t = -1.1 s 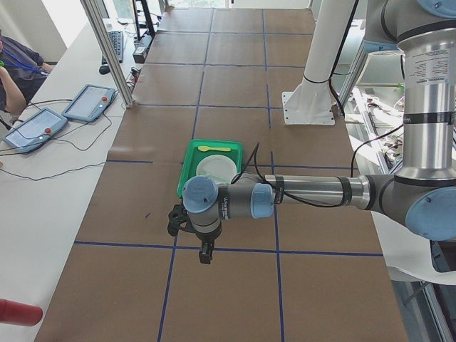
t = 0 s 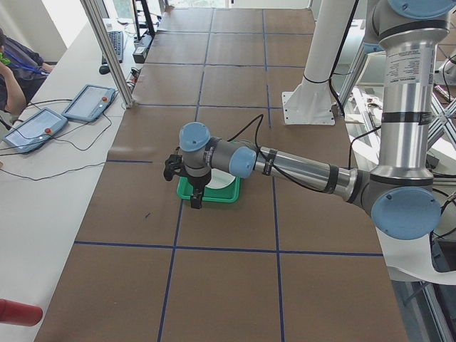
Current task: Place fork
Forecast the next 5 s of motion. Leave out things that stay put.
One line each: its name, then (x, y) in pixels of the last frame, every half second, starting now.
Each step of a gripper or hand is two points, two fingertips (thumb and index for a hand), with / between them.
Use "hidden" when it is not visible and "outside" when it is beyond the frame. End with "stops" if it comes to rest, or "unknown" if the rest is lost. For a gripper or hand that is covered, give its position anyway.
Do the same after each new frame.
pale green plastic fork: hidden (215, 173) (215, 173) (215, 173) (215, 173) (215, 173) (215, 172) (215, 169) (209, 176) (206, 186) (205, 190)
black robot gripper: (195, 209)/(196, 204) (198, 189)/(198, 185) (203, 184)/(203, 181) (208, 182)/(209, 178) (211, 179)/(212, 176) (212, 178)/(213, 174) (212, 175)/(213, 172) (212, 171)/(213, 168) (205, 179)/(207, 176) (203, 188)/(204, 185) (199, 193)/(201, 189)
human hand: (5, 63)/(1, 58) (7, 63)/(3, 57) (8, 62)/(3, 56) (8, 62)/(4, 56) (9, 61)/(5, 55) (9, 61)/(6, 55) (10, 61)/(7, 55) (12, 61)/(8, 55) (14, 61)/(10, 55) (15, 61)/(12, 55) (17, 61)/(14, 55)

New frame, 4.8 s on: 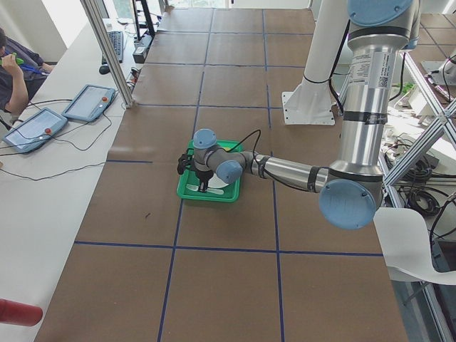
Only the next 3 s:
black robot gripper: (202, 192)/(203, 189) (193, 195)/(195, 191) (184, 198)/(187, 194) (172, 213)/(175, 208) (184, 237)/(187, 232) (208, 264)/(210, 260) (211, 267)/(213, 262)
human hand: (16, 61)/(14, 55) (18, 61)/(15, 55) (20, 61)/(17, 55) (22, 61)/(19, 55) (23, 61)/(21, 55) stops

